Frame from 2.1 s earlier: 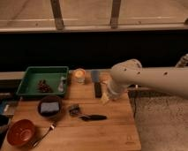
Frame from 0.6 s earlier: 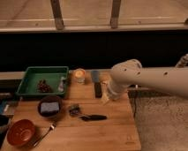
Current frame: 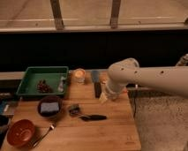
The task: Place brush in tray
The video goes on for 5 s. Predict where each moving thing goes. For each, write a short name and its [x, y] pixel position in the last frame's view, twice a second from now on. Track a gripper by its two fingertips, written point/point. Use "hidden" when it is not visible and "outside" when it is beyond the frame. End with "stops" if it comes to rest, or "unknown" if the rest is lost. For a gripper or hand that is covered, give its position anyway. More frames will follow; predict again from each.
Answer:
black-handled dish brush: [87, 115] [87, 115] [87, 115] [87, 115] [87, 115] [87, 115] [87, 115] [87, 115] [86, 116] [88, 115] [89, 105]
robot's right gripper: [99, 104]/[110, 97] [82, 104]/[91, 95] [75, 105]/[84, 96] [74, 111]/[83, 101] [74, 117]/[84, 108] [71, 121]/[80, 113] [69, 121]/[79, 112] [72, 122]/[82, 113] [77, 119]/[82, 115] [79, 118]/[80, 117] [82, 107]/[83, 106]

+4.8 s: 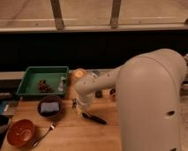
black-handled dish brush: [88, 113] [89, 93] [84, 75] [77, 67] [72, 66] [66, 64] [57, 62] [50, 62] [44, 65] [44, 67] [43, 68]
robot's right gripper: [80, 114]/[81, 113] [84, 95]/[85, 94] [80, 76]/[80, 76] [71, 68]/[71, 67] [71, 69]/[71, 68] [60, 66]/[61, 65] [52, 63]/[52, 62] [44, 66]/[44, 65] [40, 69]/[41, 68] [40, 71]/[40, 71] [38, 72]/[39, 71]

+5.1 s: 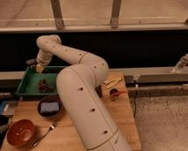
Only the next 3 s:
black-handled dish brush: [43, 68] [45, 69] [45, 69] [45, 69] [45, 69] [45, 69] [46, 75]
robot's right gripper: [38, 72]/[39, 71] [40, 73]/[40, 72] [40, 73]/[40, 72] [40, 73]/[40, 72] [39, 75]/[41, 70] [37, 79]/[43, 66] [37, 79]/[43, 66]

